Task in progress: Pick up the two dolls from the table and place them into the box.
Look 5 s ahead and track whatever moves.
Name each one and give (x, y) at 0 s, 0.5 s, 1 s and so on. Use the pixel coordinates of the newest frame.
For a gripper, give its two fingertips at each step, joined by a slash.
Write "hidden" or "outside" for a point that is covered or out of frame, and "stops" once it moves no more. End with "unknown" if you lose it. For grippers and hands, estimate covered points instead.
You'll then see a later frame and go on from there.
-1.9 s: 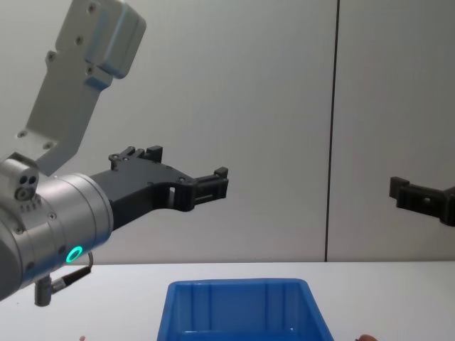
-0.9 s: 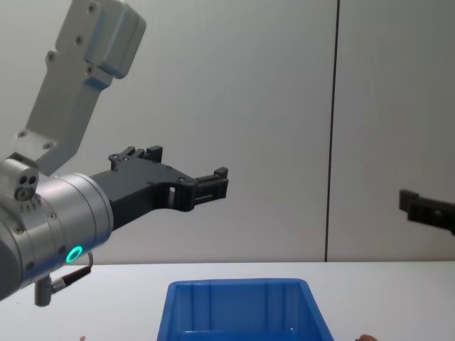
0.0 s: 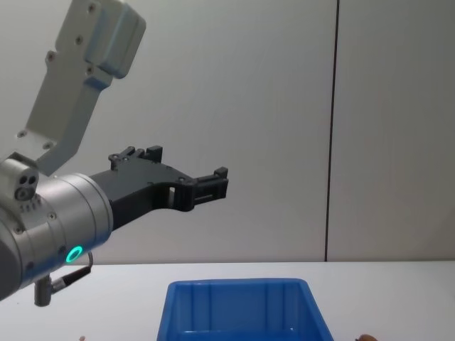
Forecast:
blue toy duck: hidden hidden hidden hidden hidden (411, 304) (360, 265) (292, 228) hidden (217, 334) (220, 333)
right gripper: outside outside outside outside outside (417, 303)/(435, 293) (367, 263)/(385, 254) (289, 232)/(310, 221) (254, 254)/(285, 233) (292, 256)/(334, 230) (341, 284)/(377, 259)

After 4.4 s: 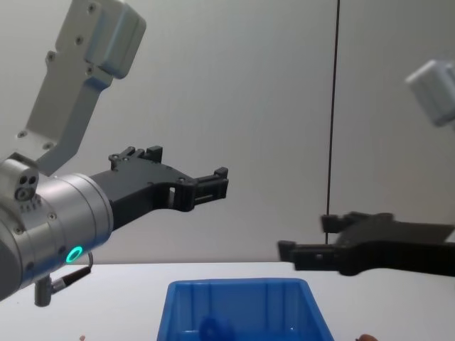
brown toy lion: (367, 339) (367, 339) (367, 339) (367, 339) (367, 339) (373, 338) (360, 302) (332, 242) (269, 336) hidden hidden
left gripper: (156, 152)/(223, 174) (156, 152)/(223, 174) (156, 152)/(223, 174) (156, 152)/(223, 174) (156, 152)/(223, 174) (156, 152)/(223, 174) (156, 152)/(223, 174) (156, 152)/(223, 174) (156, 152)/(223, 174) (156, 152)/(223, 174) (144, 161)/(211, 184)
right gripper: (282, 251)/(326, 224) (331, 279)/(369, 253) (379, 307)/(412, 283) (428, 335)/(454, 313) outside (373, 340)/(407, 340) (355, 308)/(388, 302) (324, 254)/(358, 237) (272, 254)/(302, 232) (277, 254)/(321, 221) (314, 254)/(357, 223)

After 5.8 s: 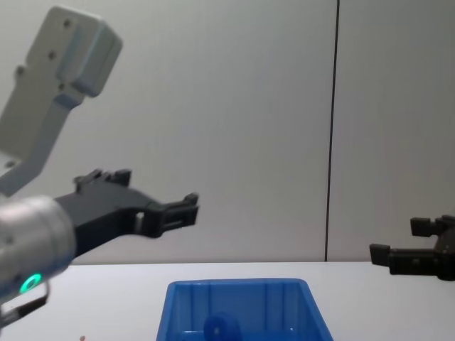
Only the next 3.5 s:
pink toy pig: (82, 339) (82, 339) (82, 339) (83, 339) (83, 339) (84, 339) (97, 298) (111, 256)
left gripper: (125, 175)/(193, 200) (64, 236)/(137, 260) (36, 292)/(109, 314) outside outside outside outside (88, 256)/(117, 269)

